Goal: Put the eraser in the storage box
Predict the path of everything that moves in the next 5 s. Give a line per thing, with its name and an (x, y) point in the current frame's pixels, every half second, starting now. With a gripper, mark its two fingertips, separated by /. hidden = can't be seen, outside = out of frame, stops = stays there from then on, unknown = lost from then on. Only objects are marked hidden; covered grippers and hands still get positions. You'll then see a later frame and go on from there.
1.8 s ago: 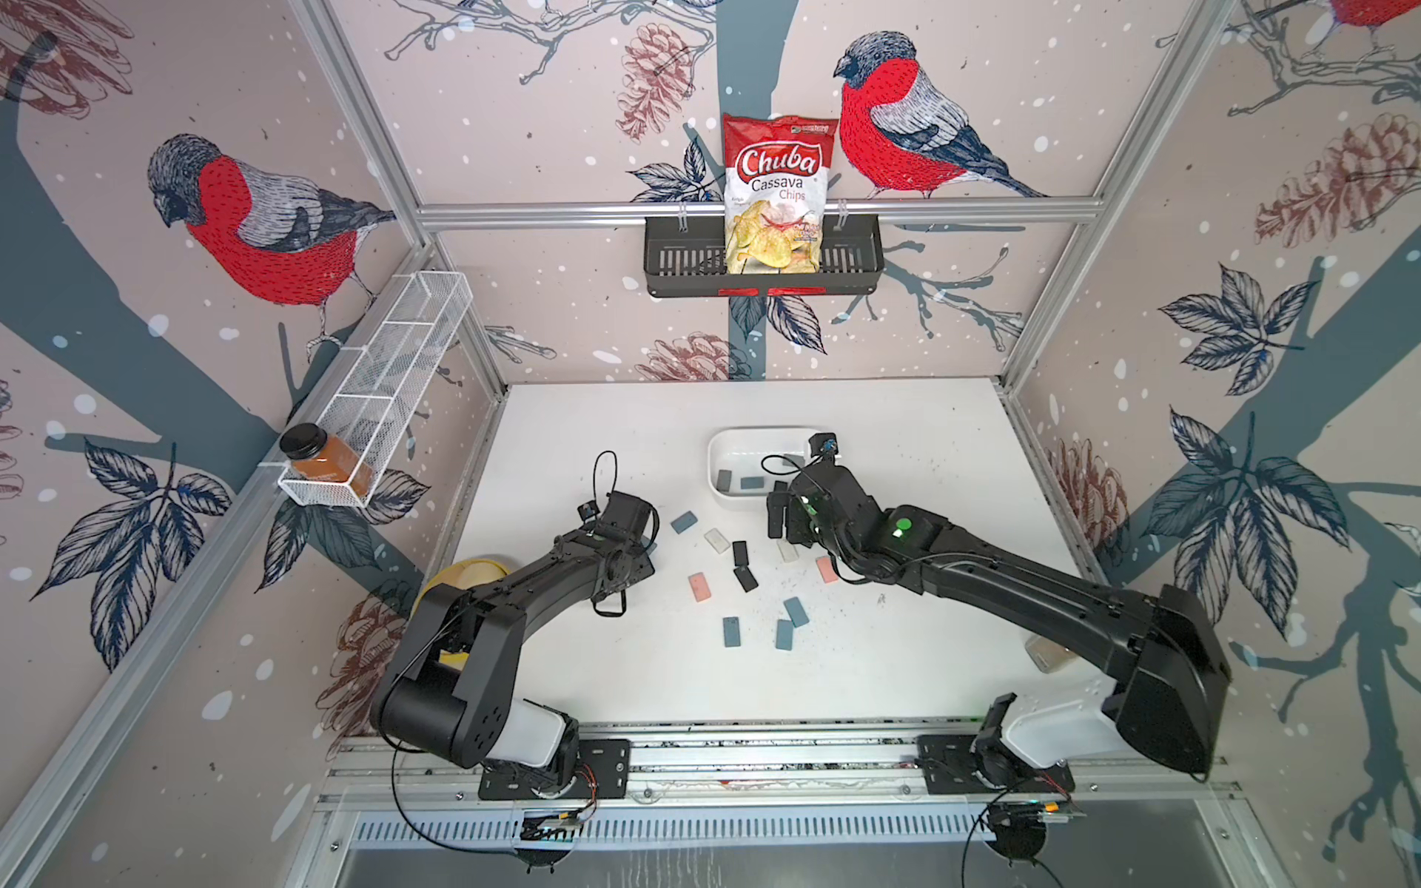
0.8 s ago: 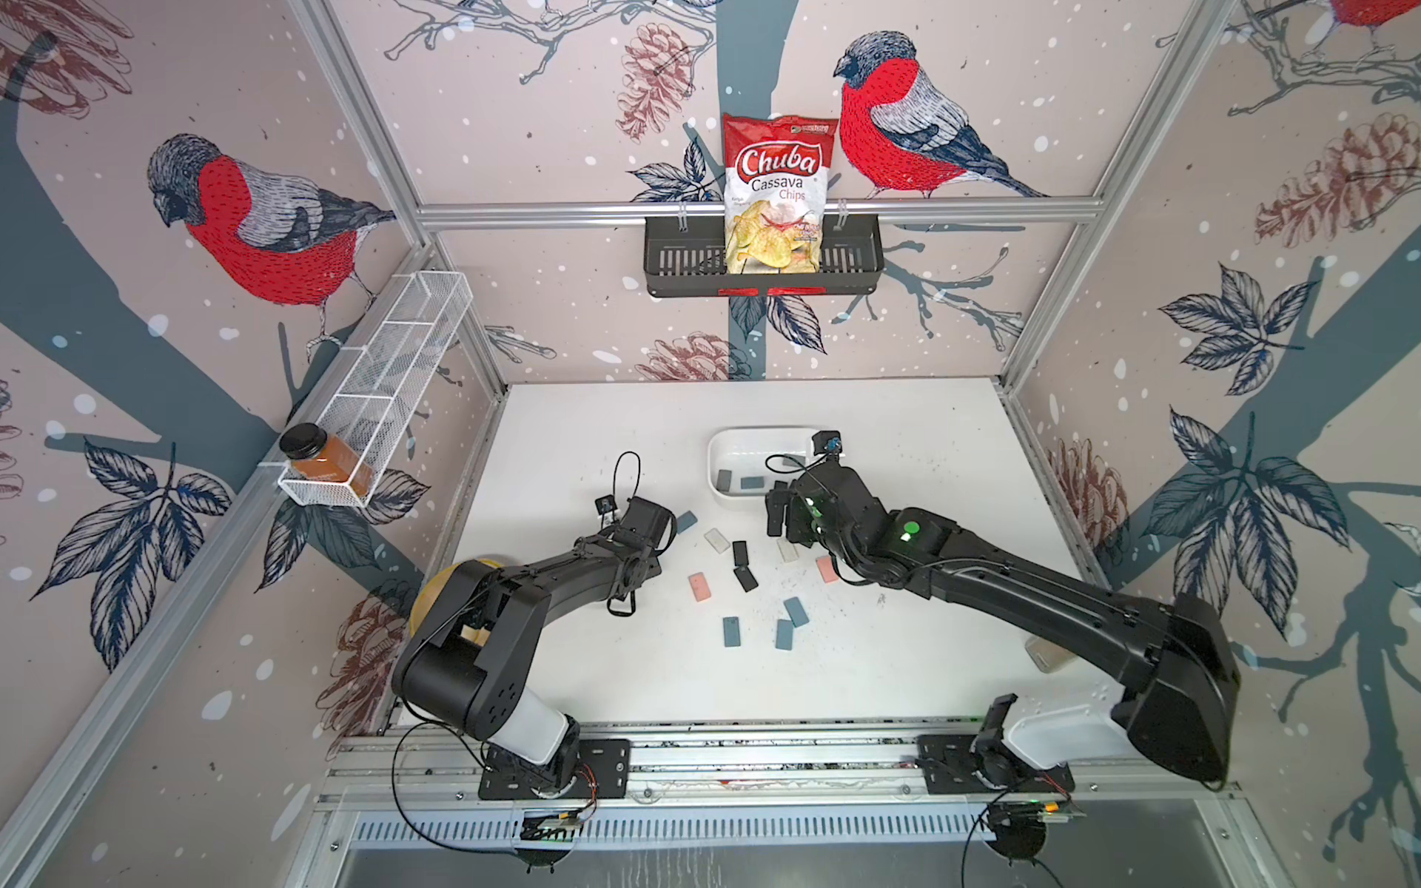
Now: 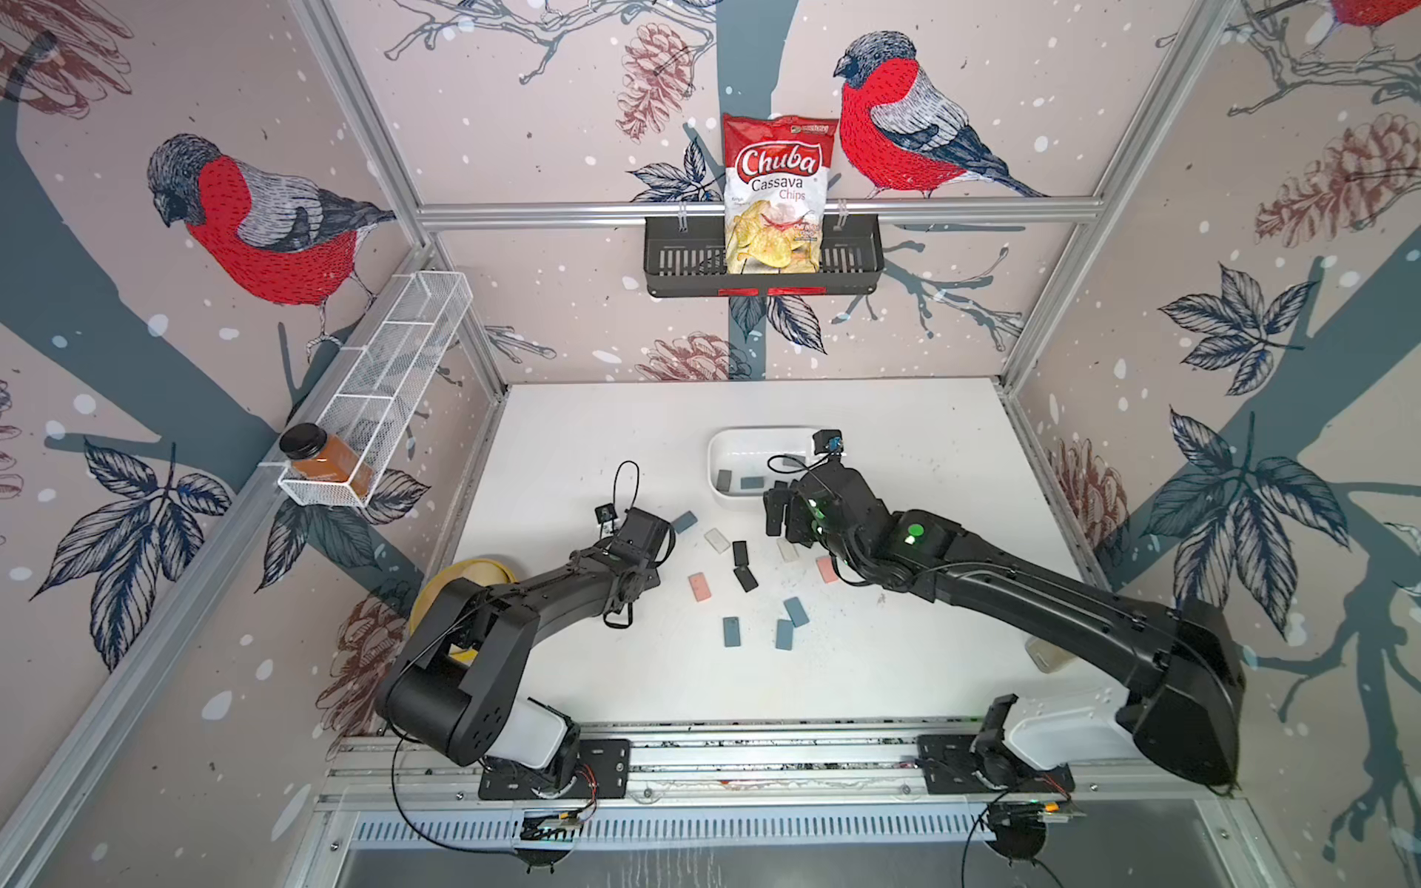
robot's left gripper: (619, 581)/(634, 576) (621, 580)/(631, 576) (636, 579)/(646, 576) (670, 495)/(680, 492) (716, 452)/(725, 450) (733, 459)/(742, 458) (735, 470)/(745, 469) (728, 469)/(755, 465) (724, 457)/(770, 452) (695, 474)/(746, 468) (690, 549)/(744, 545)
robot's right gripper: (765, 496)/(821, 493) (778, 516)/(834, 512) (817, 555)/(871, 556) (814, 568)/(867, 568) (814, 569)/(856, 568) (814, 570)/(848, 568) (816, 574)/(844, 572) (817, 574)/(840, 572) (820, 572)/(835, 570) (824, 568)/(836, 567) (825, 534)/(837, 534)

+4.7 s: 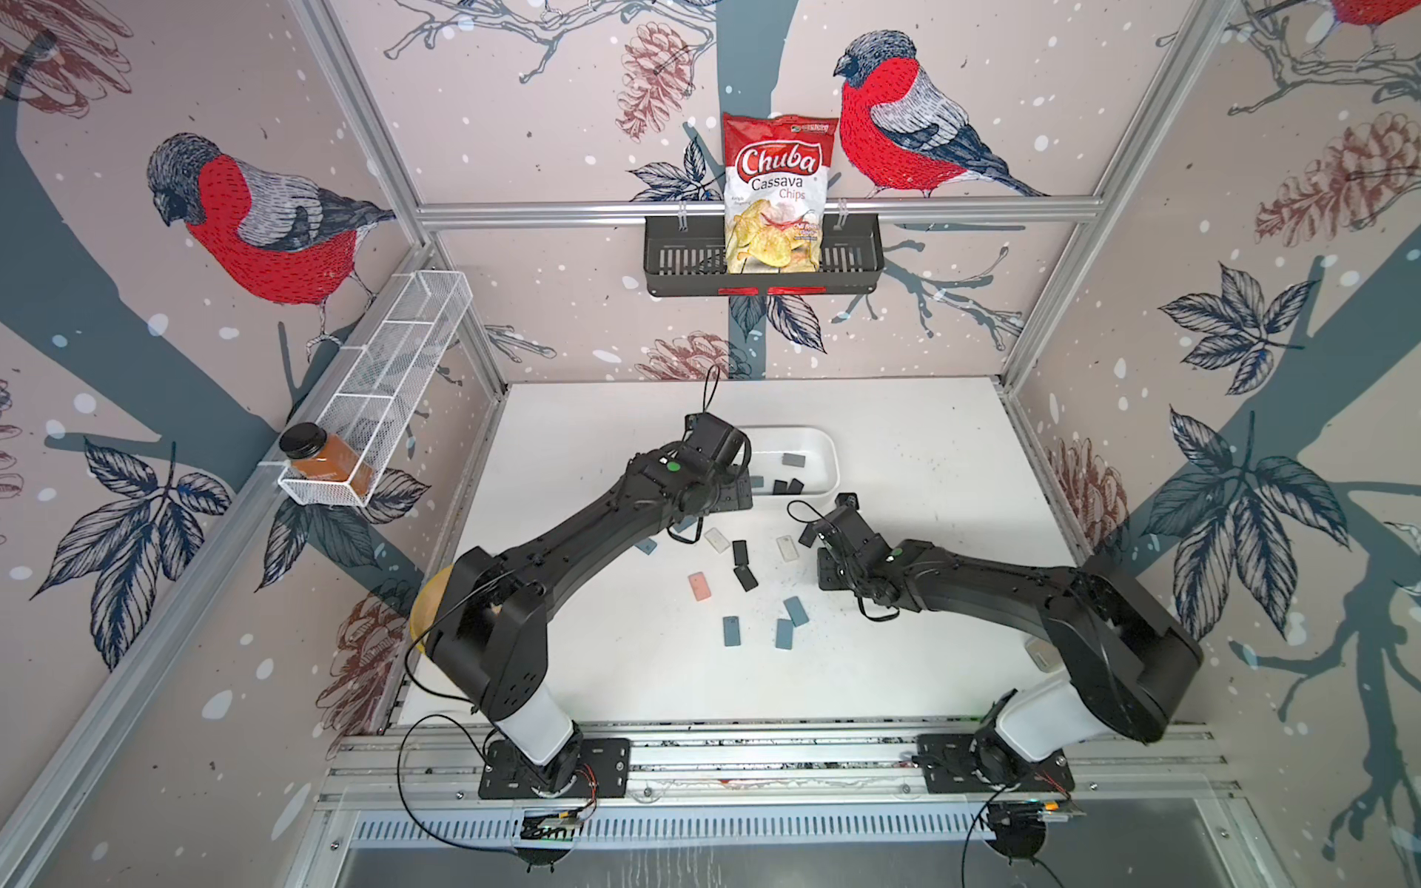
robot's left gripper: (688, 494)/(741, 490) (697, 579)/(751, 576) (705, 611)/(755, 605) (706, 622)/(753, 615) (708, 623)/(751, 617) (713, 625)/(748, 620) (716, 628)/(743, 626) (726, 636)/(743, 635) (727, 636)/(737, 635) (717, 643)/(727, 642) (700, 589)/(710, 588)
robot's right gripper: (827, 562)/(838, 562) (819, 510)/(831, 509) (795, 467)/(806, 467) (797, 478)/(811, 478) (787, 475)/(824, 475) (795, 473)/(849, 473) (814, 488)/(870, 490) (826, 498)/(882, 500) (818, 545)/(873, 544) (802, 597)/(856, 589) (801, 595)/(855, 589)

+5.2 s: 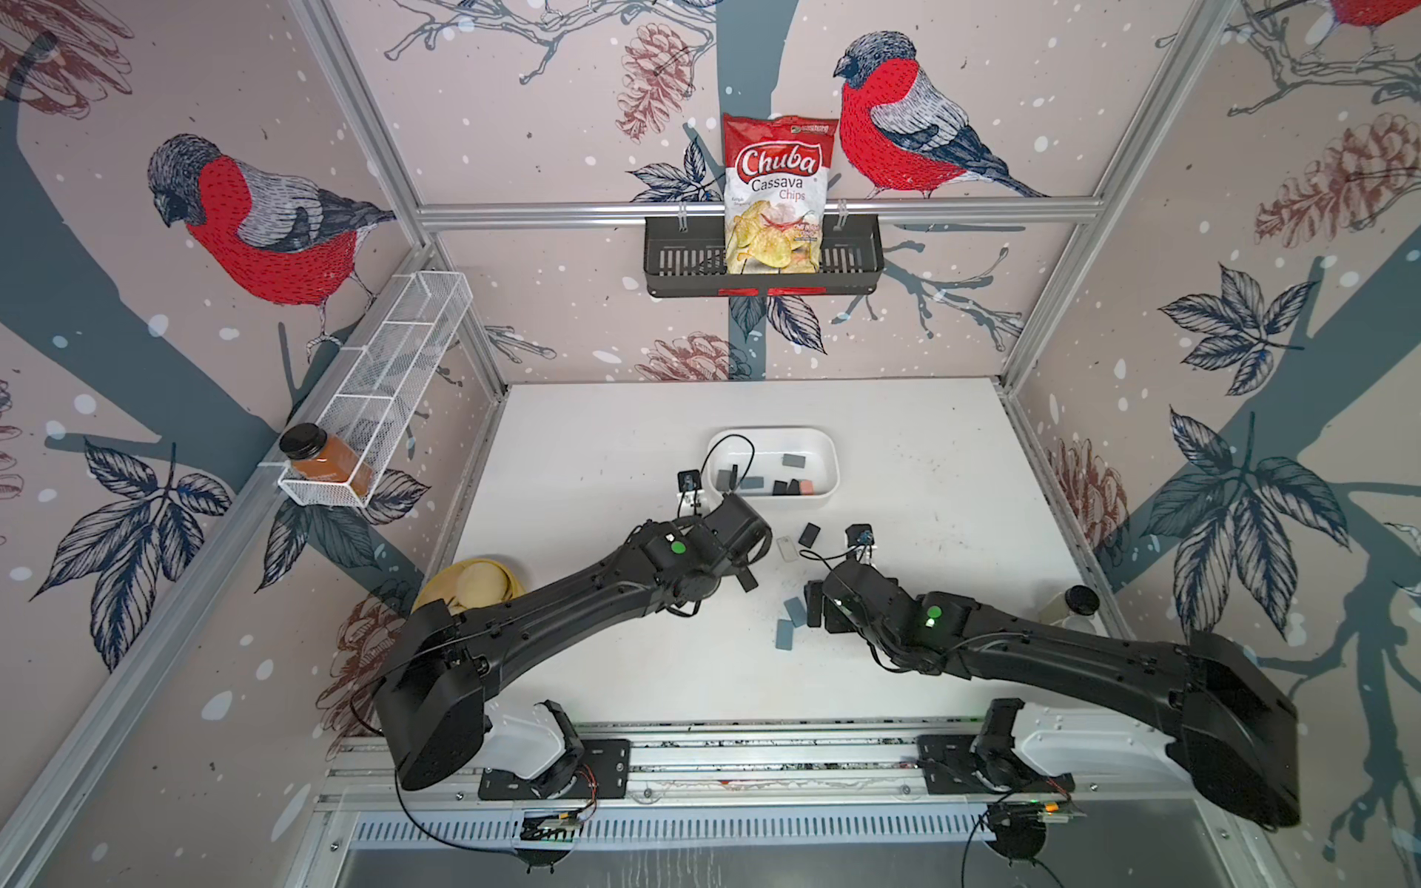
robot's left gripper: (699, 543)/(709, 541) (727, 464)/(736, 464) (739, 461)/(748, 462) (737, 466)/(764, 469) (720, 453)/(770, 454) (671, 500)/(725, 495) (640, 541)/(696, 533) (637, 552)/(692, 544) (639, 555)/(693, 547) (641, 566)/(695, 558) (654, 583)/(707, 575)
robot's right gripper: (806, 590)/(860, 587) (826, 582)/(880, 583) (836, 576)/(891, 580) (838, 577)/(894, 581) (834, 568)/(888, 574) (804, 540)/(854, 546) (794, 536)/(836, 540) (799, 536)/(832, 540) (802, 534)/(826, 536) stops

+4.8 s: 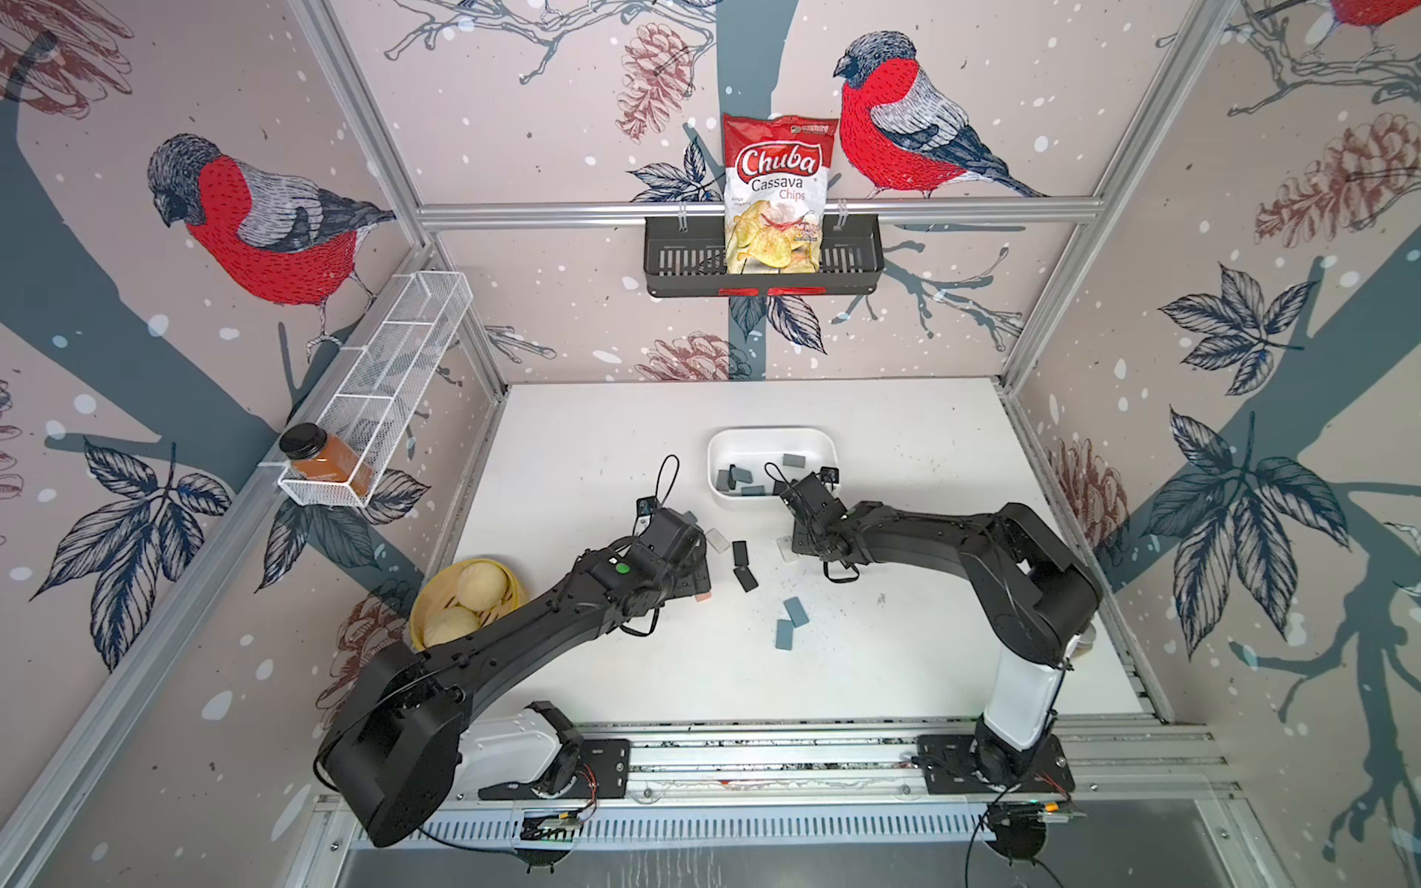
robot's left gripper: (647, 575)/(700, 566) (662, 593)/(714, 585) (668, 598)/(717, 586) (672, 597)/(717, 583) (675, 595)/(716, 581) (676, 592)/(706, 583) (679, 589)/(700, 583) (694, 583)/(711, 579) stops
robot's right gripper: (809, 534)/(819, 535) (815, 533)/(826, 534) (805, 502)/(816, 502) (795, 467)/(806, 468) (783, 475)/(806, 476) (778, 475)/(819, 476) (786, 504)/(841, 502) (797, 542)/(853, 540) (803, 549)/(858, 548) stops

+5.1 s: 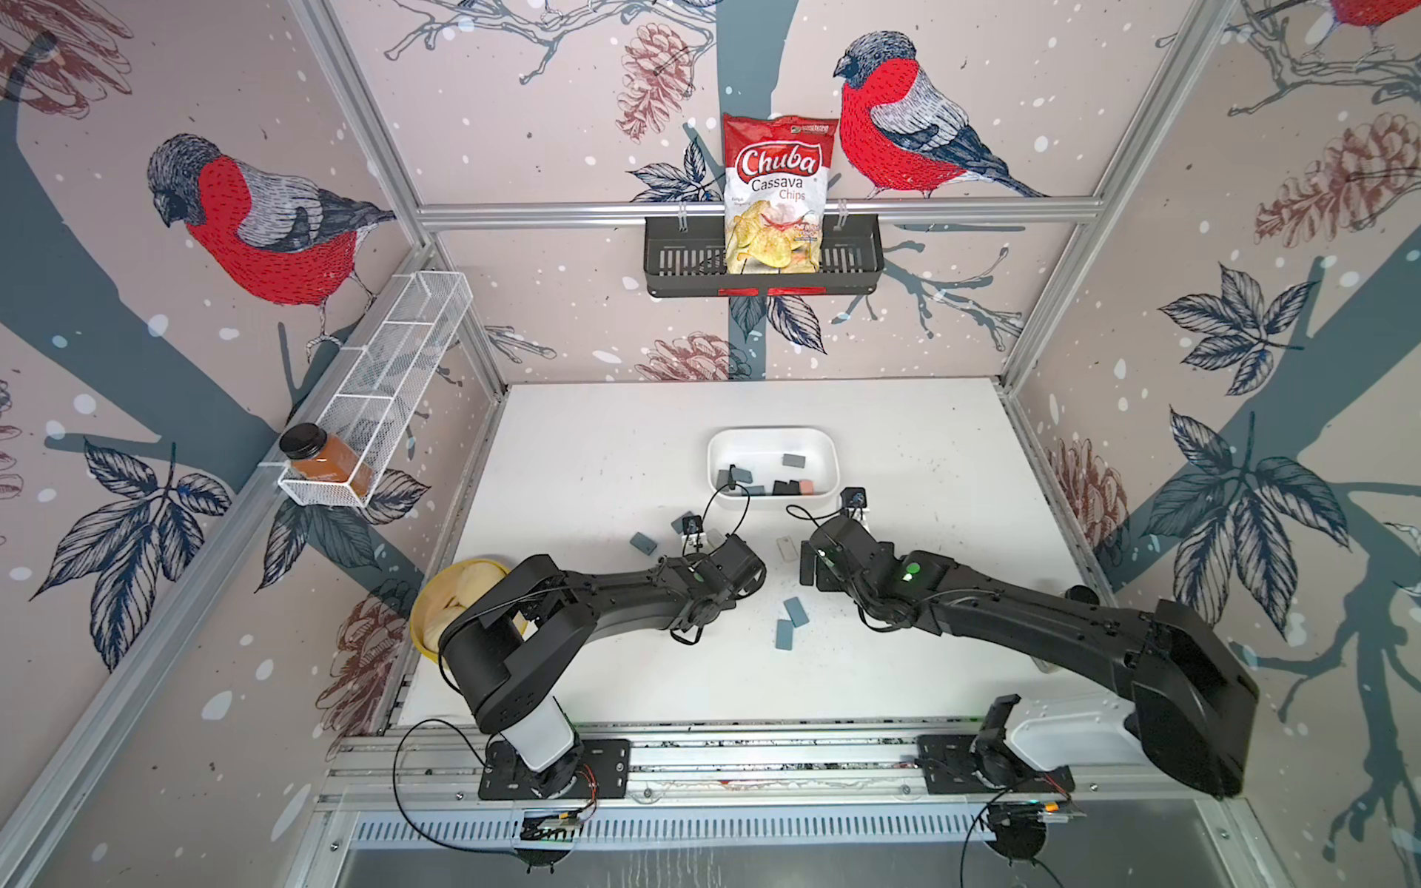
robot's left gripper: (695, 593)/(706, 592) (692, 604)/(703, 603) (688, 573)/(698, 572) (670, 501)/(680, 500) (707, 450)/(717, 448) (735, 442)/(744, 441) (737, 461)/(745, 460) (725, 467)/(761, 465) (720, 447)/(767, 444) (687, 449)/(737, 441) (634, 511)/(684, 493)
robot's right gripper: (804, 551)/(860, 551) (798, 562)/(853, 559) (786, 555)/(835, 553) (777, 556)/(821, 553) (774, 553)/(814, 550) (772, 552)/(806, 548) (771, 553)/(804, 549) (773, 553)/(801, 549) (776, 553)/(797, 550) stops

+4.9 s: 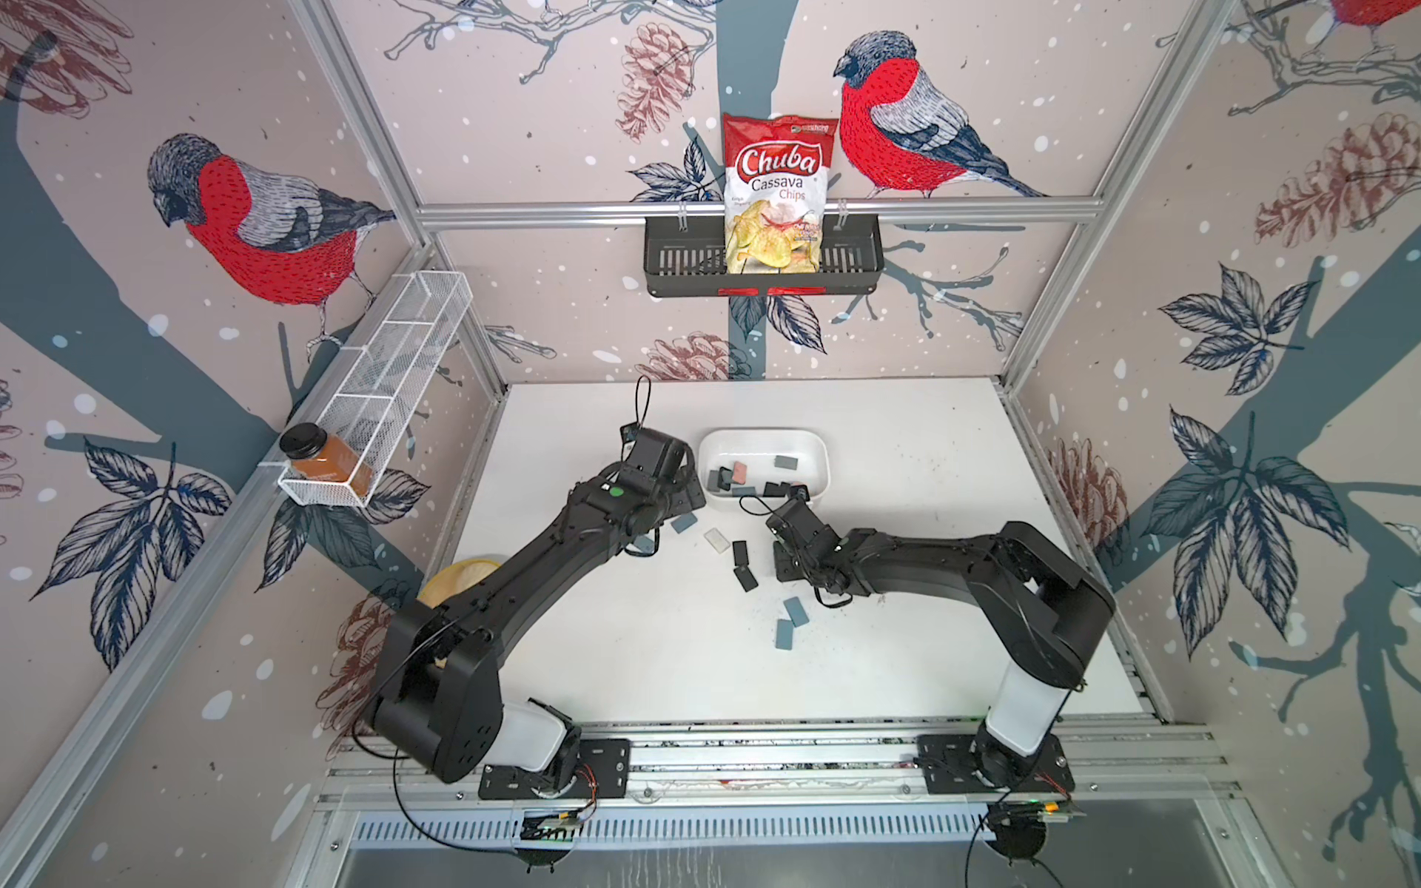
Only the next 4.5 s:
robot's left gripper: (640, 501)/(691, 485) (624, 550)/(672, 526) (621, 561)/(660, 530) (623, 566)/(656, 534) (621, 567)/(650, 535) (625, 559)/(646, 531) (633, 549)/(647, 531) (634, 548)/(646, 534) stops
robot's right gripper: (785, 552)/(796, 551) (783, 523)/(794, 522) (775, 472)/(786, 471) (763, 476)/(785, 473) (752, 487)/(802, 478) (749, 500)/(802, 488) (748, 505)/(803, 494) (748, 508)/(803, 496) stops

